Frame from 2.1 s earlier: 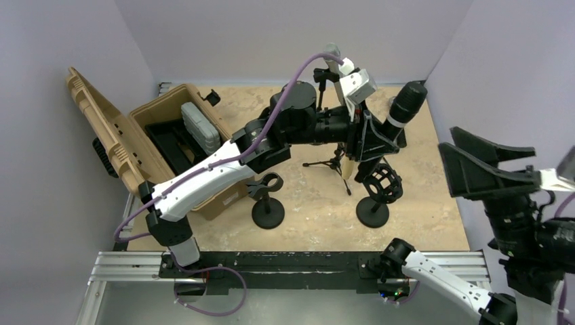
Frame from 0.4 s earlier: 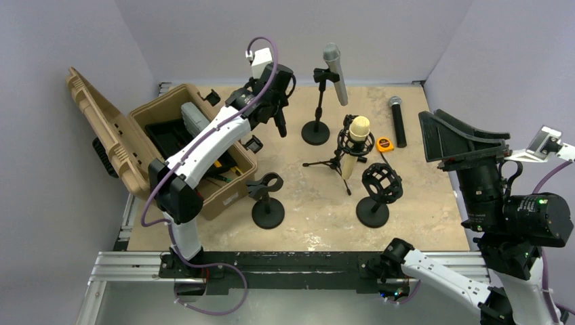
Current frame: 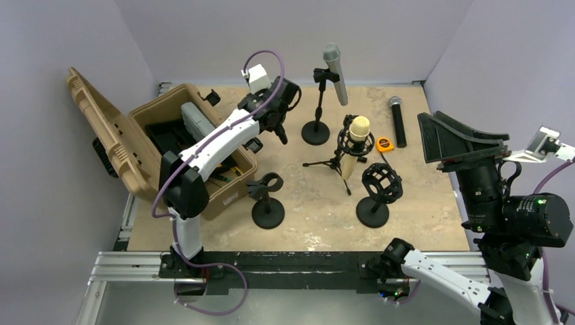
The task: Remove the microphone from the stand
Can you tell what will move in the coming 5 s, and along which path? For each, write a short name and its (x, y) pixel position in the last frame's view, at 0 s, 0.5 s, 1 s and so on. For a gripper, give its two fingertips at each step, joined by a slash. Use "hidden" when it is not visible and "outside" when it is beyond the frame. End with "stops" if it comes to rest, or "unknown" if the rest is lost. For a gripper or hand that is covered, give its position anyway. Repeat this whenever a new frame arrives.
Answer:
black microphone: (272, 119) (270, 135) (270, 144) (268, 152) (265, 157) stops
robot's left gripper: (263, 112)/(271, 108) (262, 135)/(269, 130) (264, 144)/(271, 139) (258, 153)/(272, 143) (261, 133)/(280, 122) (297, 96)/(313, 92) (347, 152)/(353, 172) (351, 161)/(358, 183) (351, 171)/(361, 194) (343, 176)/(353, 198) (350, 179)/(360, 199)
robot's right gripper: (418, 109)/(434, 108) (417, 111)/(433, 110) (419, 114)/(434, 112) (418, 114)/(433, 113) (413, 115)/(429, 114) (404, 116)/(423, 115) (396, 117)/(416, 117) (387, 87)/(419, 102) (417, 86)/(446, 107) (409, 124)/(431, 145) (391, 139)/(404, 151)

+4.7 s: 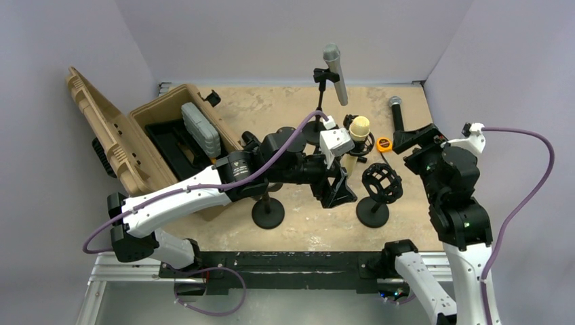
round-base stand with black shock mount: (378, 194) (378, 194) (378, 194) (375, 196) (378, 195) (378, 194) (374, 196) (358, 197) (327, 186) (317, 179) (316, 180)
robot's left gripper: (346, 176)/(356, 197) (354, 184)/(364, 203) (355, 183)/(365, 202) (355, 184)/(365, 203) (354, 182)/(367, 196) (352, 178)/(368, 180) (363, 182)/(367, 181) (350, 186)/(353, 187) (315, 169)/(318, 170) (299, 156)/(307, 157) (285, 144)/(300, 148)
robot's right gripper: (398, 132)/(415, 148) (384, 146)/(393, 155) (384, 136)/(392, 143) (378, 142)/(386, 150) (389, 132)/(401, 141) (406, 129)/(421, 137) (410, 133)/(426, 141) (401, 138)/(424, 142) (397, 136)/(422, 138) (395, 134)/(421, 136) (391, 133)/(416, 134)

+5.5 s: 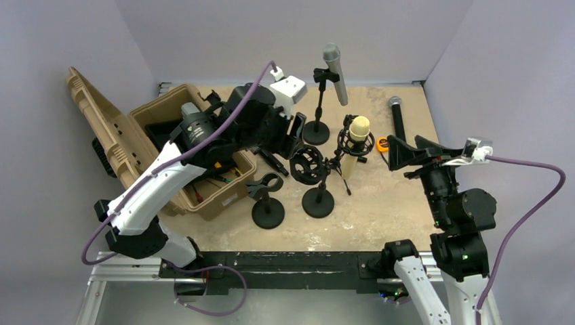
robot's left gripper: (285, 132)/(302, 143) (308, 147)/(324, 162) (314, 147)/(326, 157) (325, 157)/(334, 163) (332, 160)/(341, 166) (329, 162)/(337, 168) (327, 159)/(337, 167) (327, 165)/(335, 172) (325, 165)/(333, 171) (324, 168)/(331, 175) (324, 170)/(330, 175)

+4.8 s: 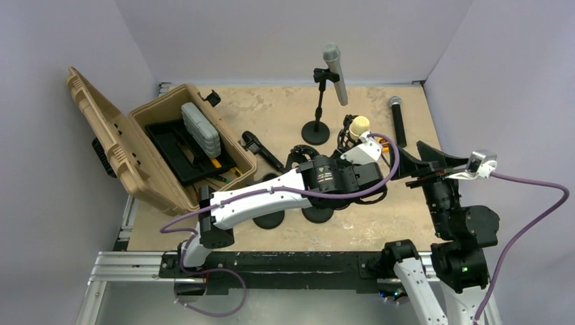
round-base stand with black shock mount: (314, 183) (314, 188) (316, 192) stops
cream microphone: (354, 146) (354, 146) (354, 146) (354, 146) (354, 146) (354, 146) (354, 146) (357, 127) (365, 92) (405, 55) (405, 78)
robot's left gripper: (324, 169)/(331, 175) (322, 179)/(327, 183) (328, 189)/(333, 193) (334, 176)/(352, 194) (308, 151)/(319, 168) (296, 141)/(307, 161) (287, 151)/(298, 172) stops
robot's right gripper: (392, 141)/(418, 139) (392, 142)/(419, 140) (392, 142)/(419, 140) (391, 136)/(418, 134) (365, 138)/(394, 122) (353, 124)/(375, 115) (347, 127)/(365, 118) (346, 117)/(358, 110) (359, 63)/(374, 57) (414, 23)/(435, 22) (422, 42)/(436, 51)

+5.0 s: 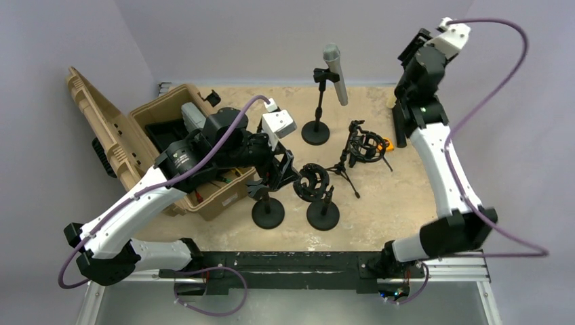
cream microphone: (405, 80) (380, 104) (376, 111) (374, 113) (369, 115) stops
robot's left gripper: (287, 152)/(301, 176) (288, 154)/(302, 179) (286, 153)/(300, 178) (285, 153)/(299, 178) (287, 155)/(301, 181) (289, 157)/(303, 183) (295, 162)/(308, 188) stops
robot's right gripper: (420, 43)/(435, 51) (380, 74)/(392, 77) (371, 83)/(382, 85) (367, 87)/(379, 89) (369, 94)/(386, 99) (357, 143)/(371, 144) (344, 172)/(353, 172) (341, 170)/(344, 172) (339, 168)/(337, 177) (344, 145)/(343, 149) (344, 146)/(344, 149)

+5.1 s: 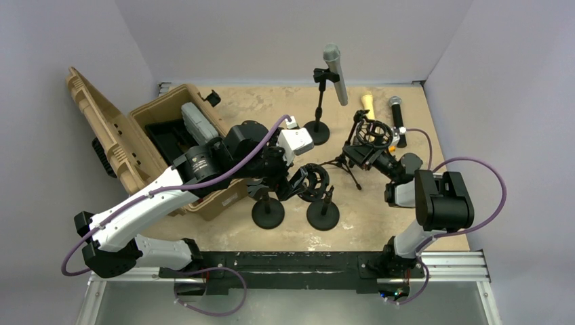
black tripod stand with shock mount: (361, 145) (361, 139) (360, 133) (359, 129) stops
robot's right gripper: (344, 146)/(344, 149) (344, 147)/(344, 149) (347, 132)/(349, 133) (343, 133)/(347, 133) (341, 150)/(347, 153) (343, 145)/(343, 151) (353, 125)/(352, 132) (353, 122)/(354, 128) (348, 125)/(349, 130) (346, 126)/(347, 130) (345, 129)/(346, 130)

